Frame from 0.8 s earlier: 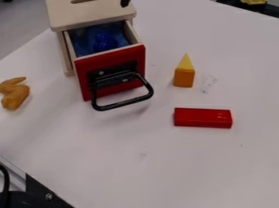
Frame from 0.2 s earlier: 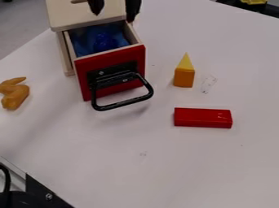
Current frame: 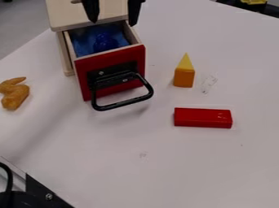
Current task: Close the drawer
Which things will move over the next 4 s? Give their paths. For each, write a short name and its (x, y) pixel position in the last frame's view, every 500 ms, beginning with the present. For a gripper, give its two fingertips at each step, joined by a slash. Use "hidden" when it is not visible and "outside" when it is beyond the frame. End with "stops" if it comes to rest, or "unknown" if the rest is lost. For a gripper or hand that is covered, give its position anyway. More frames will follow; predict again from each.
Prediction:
red-fronted wooden drawer: (106, 57) (106, 57) (106, 57) (106, 57) (105, 55) (104, 52) (99, 42) (94, 32) (92, 30)
black gripper: (94, 23)/(132, 26) (92, 51)/(132, 43) (88, 75)/(127, 65) (88, 86)/(126, 78) (90, 86)/(128, 77) (92, 85)/(130, 75) (88, 71)/(123, 63) (83, 56)/(115, 49) (81, 52)/(112, 45)

